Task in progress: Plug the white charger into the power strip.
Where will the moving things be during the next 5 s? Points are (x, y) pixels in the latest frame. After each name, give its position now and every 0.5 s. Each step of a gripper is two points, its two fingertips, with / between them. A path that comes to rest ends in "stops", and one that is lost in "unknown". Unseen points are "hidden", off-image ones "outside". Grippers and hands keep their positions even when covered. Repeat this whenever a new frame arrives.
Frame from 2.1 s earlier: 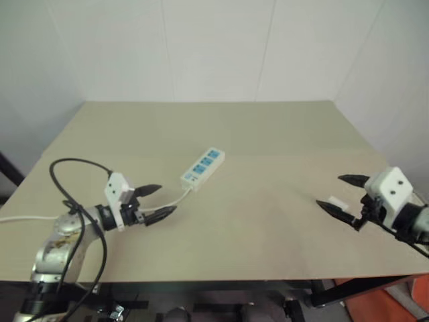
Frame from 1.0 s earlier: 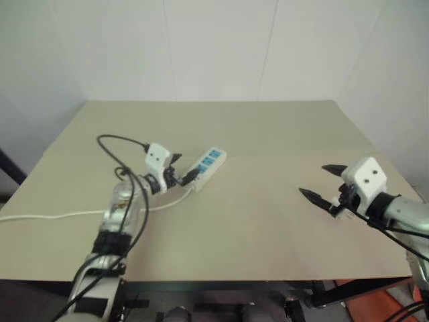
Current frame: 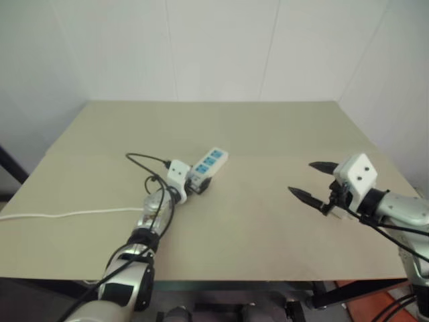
white power strip with blue sockets: (206, 169) (208, 169) (210, 170) (212, 171) (219, 180) (234, 210) (242, 225) (247, 228) stops
left gripper: (194, 168)/(211, 178) (195, 169)/(213, 178) (197, 170)/(214, 180) (198, 171)/(215, 181) (203, 177)/(218, 190) (218, 199)/(225, 221) (226, 210)/(231, 236) (230, 213)/(234, 239) (229, 215)/(234, 242) stops
right gripper: (308, 164)/(288, 187) (307, 163)/(286, 186) (306, 160)/(285, 184) (305, 157)/(284, 181) (307, 157)/(287, 181) (326, 158)/(305, 180) (345, 165)/(323, 180) (343, 188)/(327, 202) (341, 196)/(325, 210) (335, 196)/(320, 211) (330, 196)/(318, 208)

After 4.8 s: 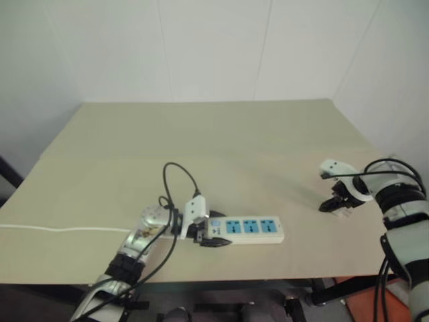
white power strip with blue sockets: (244, 230) (243, 230) (241, 228) (238, 227) (235, 227) (234, 227) (234, 227) (235, 228) (233, 230) (232, 231) (229, 231)
white charger: (337, 206) (335, 204) (288, 169) (249, 182) (227, 202) (220, 209) (219, 210) (221, 213) (221, 215) (221, 216) (218, 217)
left gripper: (227, 215)/(233, 242) (226, 215)/(232, 242) (224, 213)/(229, 239) (221, 212)/(225, 238) (218, 211)/(223, 238) (216, 211)/(221, 238) (216, 212)/(222, 239) (217, 213)/(223, 241) (215, 214)/(221, 242) (213, 216)/(219, 243) (210, 216)/(216, 243)
right gripper: (332, 195)/(318, 210) (326, 196)/(317, 206) (281, 160)/(274, 166) (242, 171)/(237, 178) (221, 190)/(216, 199) (213, 198)/(208, 208) (213, 199)/(208, 210) (214, 202)/(210, 212) (214, 204)/(211, 215) (214, 206)/(212, 218) (211, 208)/(209, 219)

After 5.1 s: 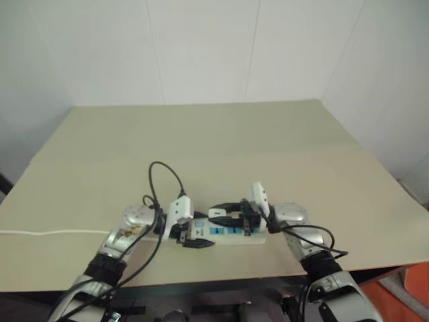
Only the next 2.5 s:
left gripper: (209, 216)/(215, 243) (209, 217)/(215, 243) (208, 218)/(214, 245) (208, 217)/(214, 245) (207, 215)/(210, 243) (191, 212)/(193, 241)
right gripper: (210, 208)/(208, 219) (210, 209)/(208, 221) (210, 210)/(207, 222) (212, 209)/(209, 233) (225, 206)/(223, 232) (255, 200)/(253, 225)

